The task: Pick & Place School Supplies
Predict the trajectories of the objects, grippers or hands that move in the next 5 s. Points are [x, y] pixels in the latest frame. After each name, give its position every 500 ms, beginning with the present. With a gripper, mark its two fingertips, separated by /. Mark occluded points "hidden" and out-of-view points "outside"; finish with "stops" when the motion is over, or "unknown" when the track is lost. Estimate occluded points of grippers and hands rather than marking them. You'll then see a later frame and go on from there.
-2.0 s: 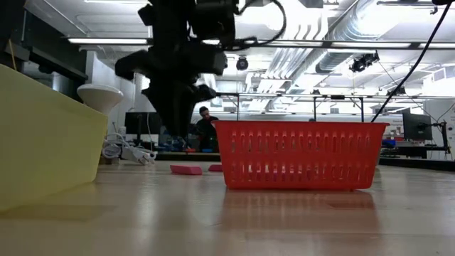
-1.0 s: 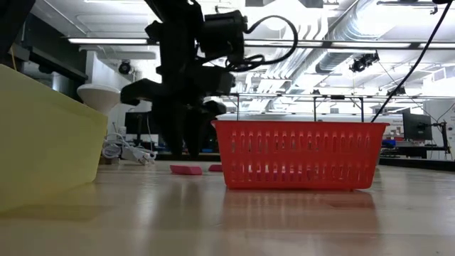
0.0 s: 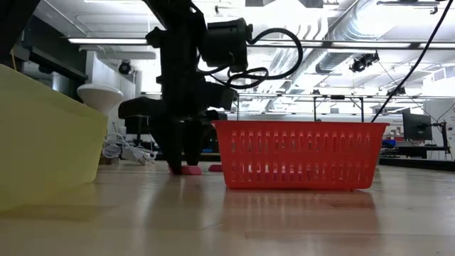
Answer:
pink eraser: [185, 170] [183, 170] [188, 154] [212, 114] [252, 72] [256, 103] [261, 120] [259, 128] [258, 141] [258, 156] [257, 172]
robot's left gripper: [187, 167]/[173, 170] [181, 169]/[172, 170] [182, 158]/[175, 159] [208, 113]/[201, 115] [252, 72]/[245, 74] [254, 96]/[248, 95] [260, 119]/[253, 119] [256, 129]/[249, 129] [258, 129]/[248, 129] [274, 113]/[265, 113] [266, 91]/[262, 88]

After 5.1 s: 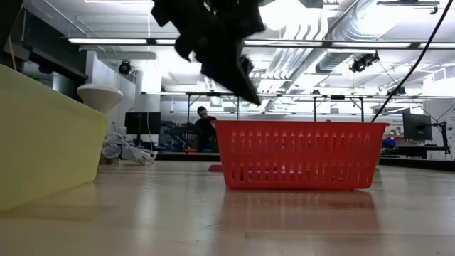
pink eraser: [222, 168] [222, 168] [222, 168] [222, 168] [222, 168] [222, 168] [223, 168] [224, 168] hidden [247, 104] [275, 68]
robot's left gripper: [257, 100]/[253, 97] [217, 128]/[214, 126] [209, 144]/[205, 144] [212, 144]/[205, 144] [216, 154]/[209, 155] [218, 165]/[211, 167] [217, 165]/[211, 167] [215, 166]/[212, 167] [217, 158]/[214, 160] [229, 119]/[226, 119] [263, 72]/[258, 71]

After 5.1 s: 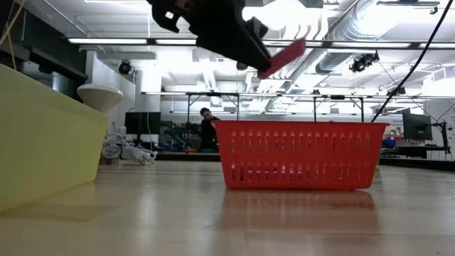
pink eraser: [282, 59] [289, 117] [284, 119] [288, 149] [290, 174] stops
robot's left gripper: [267, 70]/[262, 68] [270, 121]/[265, 121] [266, 125]/[261, 124] [267, 125]/[259, 124] [271, 122]/[262, 121] [271, 122]/[263, 120] [281, 114]/[277, 109] [287, 73]/[286, 62] [250, 38]/[242, 22] [226, 13]/outside [198, 12]/outside
robot's right gripper: outside outside outside outside outside outside outside outside/[435, 17] outside outside outside/[339, 6]

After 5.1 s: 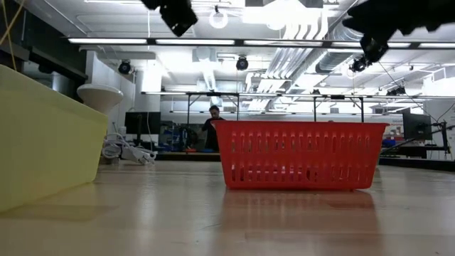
robot's left gripper: [196, 18]/[188, 4] [178, 42]/[171, 29] [176, 48]/[169, 36] [175, 46]/[168, 33] [175, 41]/[167, 27] [166, 40]/[158, 27] [135, 45]/[128, 34] [118, 70]/[113, 61] [119, 75]/[115, 67] stops
robot's right gripper: [346, 8]/[342, 16] [358, 38]/[354, 45] [360, 55]/[355, 61] [372, 92]/[368, 98] [381, 93]/[375, 99] stops

